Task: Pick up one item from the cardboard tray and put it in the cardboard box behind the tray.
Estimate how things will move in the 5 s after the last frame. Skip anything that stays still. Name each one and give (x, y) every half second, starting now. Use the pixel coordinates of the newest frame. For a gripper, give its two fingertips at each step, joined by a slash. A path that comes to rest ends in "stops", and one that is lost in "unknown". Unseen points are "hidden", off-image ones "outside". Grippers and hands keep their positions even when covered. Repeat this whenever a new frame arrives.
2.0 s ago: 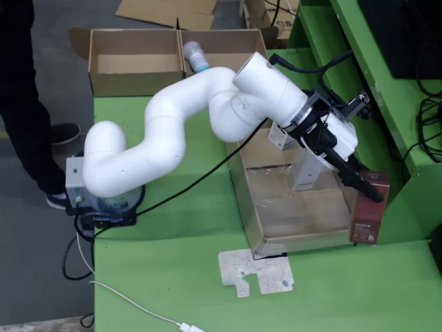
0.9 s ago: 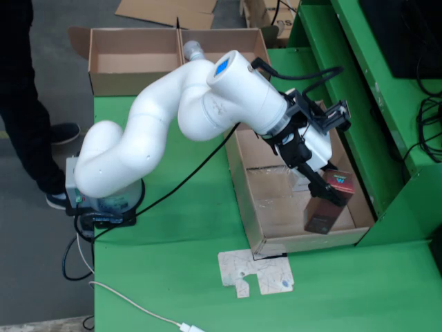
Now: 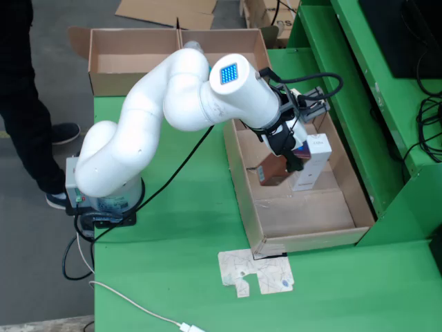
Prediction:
red carton: (282, 163) (267, 156) (264, 154) (257, 147) (234, 142) (224, 142) (227, 129) (234, 111) (238, 98) (241, 88) (241, 80)
black two-finger gripper: (297, 169)/(298, 147) (284, 166)/(285, 144) (281, 165)/(282, 143) (274, 156)/(275, 135) (256, 152)/(256, 131) (244, 150)/(244, 130) (240, 134)/(241, 116) (246, 114)/(245, 96) (249, 100)/(248, 82) (250, 89)/(250, 71) (251, 81)/(250, 63)

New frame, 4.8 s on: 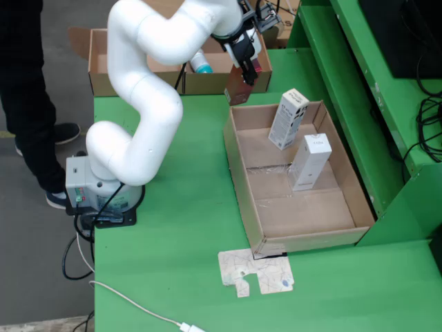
red carton: (242, 82) (240, 77) (237, 73) (235, 68) (233, 63) (233, 62) (232, 58) (234, 45) (239, 26) (240, 8) (222, 11)
black two-finger gripper: (251, 83)/(251, 65) (249, 78)/(249, 60) (247, 73)/(246, 56) (245, 68)/(244, 51) (243, 63)/(243, 47) (243, 62)/(242, 46) (242, 59)/(242, 42) (243, 46)/(242, 29) (247, 26)/(246, 11) (247, 9)/(246, 0) (230, 11)/(229, 0)

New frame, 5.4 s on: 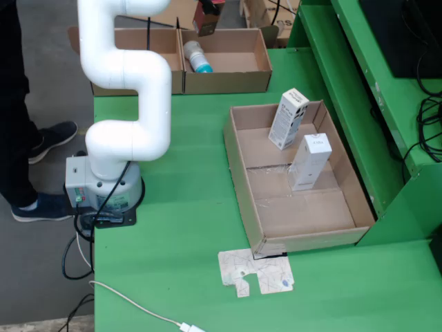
red carton: (209, 14) (204, 11) (203, 11) (193, 10) (183, 13) (180, 23) (180, 27) (181, 28) (180, 29) (179, 31) (177, 34)
black two-finger gripper: (218, 13)/(216, 0) (213, 10)/(211, 0) (212, 10)/(211, 0) (202, 9)/(201, 0) (191, 12)/(190, 2) (188, 21)/(188, 7) (188, 25)/(188, 10) (189, 27)/(188, 11) (188, 29)/(188, 14) (187, 32)/(187, 16) (184, 35)/(184, 19)

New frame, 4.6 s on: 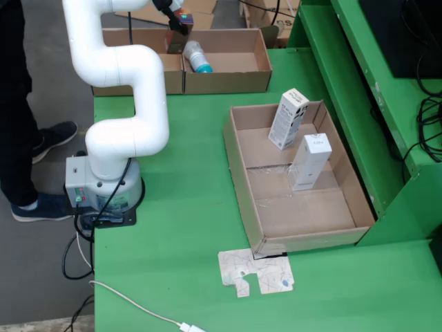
red carton: (179, 32) (176, 34) (173, 37) (169, 38) (166, 36) (164, 35) (162, 37) (158, 39) (155, 41) stops
black two-finger gripper: (186, 33)/(186, 17) (183, 36)/(184, 19) (180, 39)/(181, 22) (176, 40)/(178, 23) (172, 38)/(174, 21) (170, 37)/(172, 20) (167, 39)/(169, 22) (163, 41)/(166, 25) (160, 43)/(163, 27) stops

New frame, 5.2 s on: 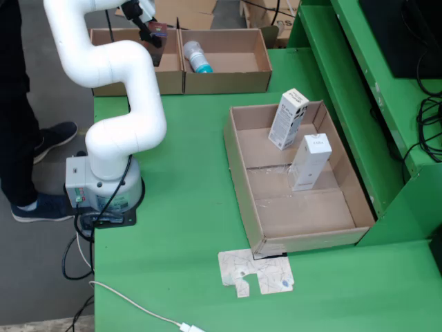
red carton: (154, 44) (154, 44) (145, 59) (137, 61) (137, 61) (137, 61) (137, 61) (137, 61) hidden (137, 61) (137, 61)
black two-finger gripper: (160, 46)/(162, 29) (160, 46)/(162, 29) (160, 48)/(173, 27) (156, 53)/(167, 25) (155, 53)/(164, 24) (159, 55)/(168, 25) (163, 56)/(172, 26) (166, 58)/(175, 28) (178, 60)/(186, 30) (191, 69)/(197, 37) (202, 84)/(206, 49)

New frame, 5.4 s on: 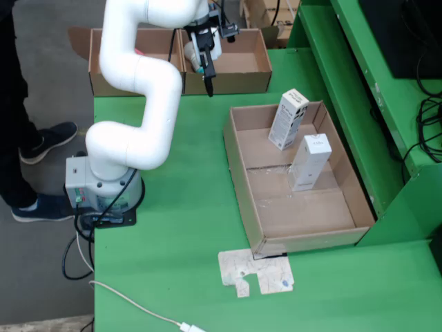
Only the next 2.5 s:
black two-finger gripper: (211, 95)/(214, 59) (220, 88)/(223, 53) (222, 87)/(224, 52) (226, 88)/(229, 53) (231, 104)/(234, 68) (236, 125)/(240, 87)

